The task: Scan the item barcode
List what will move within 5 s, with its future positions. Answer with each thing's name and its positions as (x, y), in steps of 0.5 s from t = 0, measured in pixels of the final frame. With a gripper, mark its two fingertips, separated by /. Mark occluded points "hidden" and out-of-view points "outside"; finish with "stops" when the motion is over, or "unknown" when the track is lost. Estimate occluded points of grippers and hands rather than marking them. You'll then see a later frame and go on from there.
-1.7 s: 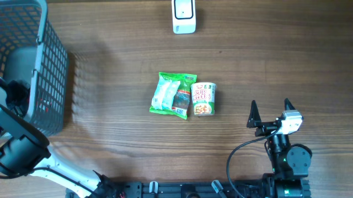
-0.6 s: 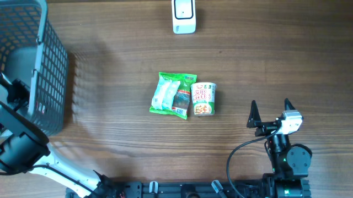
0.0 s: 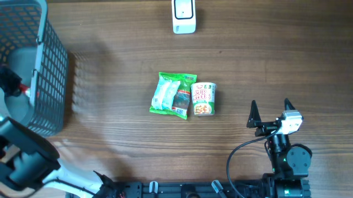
small green and white box: (17, 92) hidden hidden hidden (15, 93) (15, 95) (19, 91) (37, 81) (81, 77) (132, 81) (132, 81)
red stick sachet: (28, 90) (39, 90) (45, 90) stops
robot's left gripper: (6, 86)/(13, 80) outside (21, 47)/(51, 31) outside outside/(14, 73) (10, 96)/(22, 88) (2, 88)/(9, 83) outside (75, 68)/(84, 64) (66, 58)/(94, 44) outside/(1, 57)

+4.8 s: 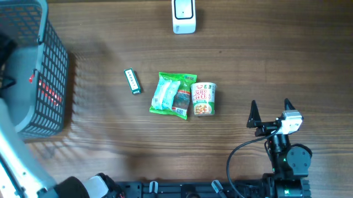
red stick sachet: (45, 90) (45, 92) (45, 93) (76, 89) (106, 84) (137, 79) stops
robot's left gripper: outside (24, 95)/(36, 79) (41, 90)/(44, 88) (3, 63)/(3, 63) (82, 64)/(83, 64) (110, 99)/(121, 95) (95, 88)/(102, 86) (53, 95)/(55, 94) (71, 90)/(89, 77) (91, 84)/(115, 70) (91, 84)/(115, 70)
robot's right gripper: (254, 101)/(284, 99) (254, 101)/(284, 99) (254, 101)/(284, 99) (254, 101)/(284, 99) (254, 101)/(284, 99) (254, 101)/(284, 99) (254, 101)/(284, 99) (254, 101)/(284, 99) (254, 101)/(284, 99) (246, 104)/(275, 99) (240, 80)/(266, 81)

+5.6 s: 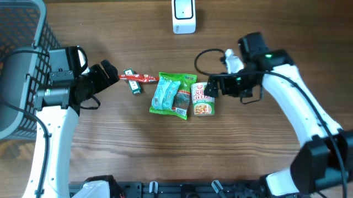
cup noodles: (204, 99) (204, 99) (204, 98) (205, 98) (208, 91) (212, 83) (210, 78) (210, 75) (209, 66) (207, 51) (211, 31)
robot's right gripper: (205, 93)/(228, 93) (197, 95)/(220, 93) (194, 99)/(217, 98) (193, 98)/(214, 96) (196, 97)/(214, 96) (209, 80)/(221, 81) (212, 77)/(209, 76) (208, 73)/(202, 63) (211, 74)/(205, 65) (207, 50)/(203, 51) (212, 29)/(206, 27)

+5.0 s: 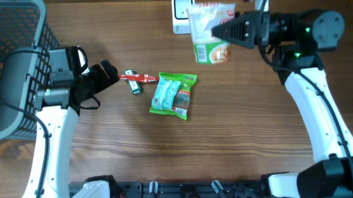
cup noodles: (211, 32) (208, 13) (189, 3) hidden hidden (190, 4) hidden (277, 46) (276, 62) (275, 76) (276, 75)
robot's right gripper: (212, 33)/(206, 31) (200, 12)/(209, 17) (172, 1)/outside (170, 5)/outside (172, 15)/outside (178, 10)/outside (186, 4)/outside (260, 18)/(280, 15) (264, 76)/(282, 77) (264, 66)/(290, 69) (209, 55)/(230, 64)

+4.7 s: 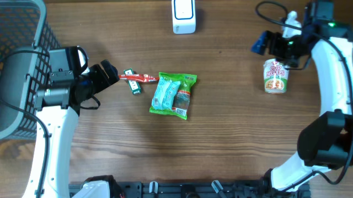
light teal packet: (165, 93) (165, 93) (165, 93) (167, 93) (169, 93) (170, 93) (172, 91) (185, 87) (192, 92) (205, 93) (210, 40)
robot's right gripper: (249, 49)/(271, 58) (180, 72)/(201, 79) (155, 86)/(176, 89) (164, 90)/(175, 92) (170, 86)/(187, 89) (168, 91)/(181, 93) (173, 92)/(174, 92) (192, 89)/(192, 89) (195, 91)/(196, 90) (206, 91)/(207, 91) (211, 35)/(212, 35)

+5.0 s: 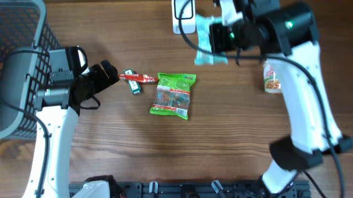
light teal packet: (210, 40) hidden hidden hidden (180, 2) (175, 8) (176, 6) (178, 5) (177, 34) (176, 63) (176, 63)
robot's right gripper: (211, 35)/(212, 35) outside outside outside (174, 7)/(175, 6) (173, 14)/(173, 14) (172, 10)/(172, 10) (172, 6)/(173, 6) outside (181, 43)/(203, 34) (161, 70)/(179, 62)

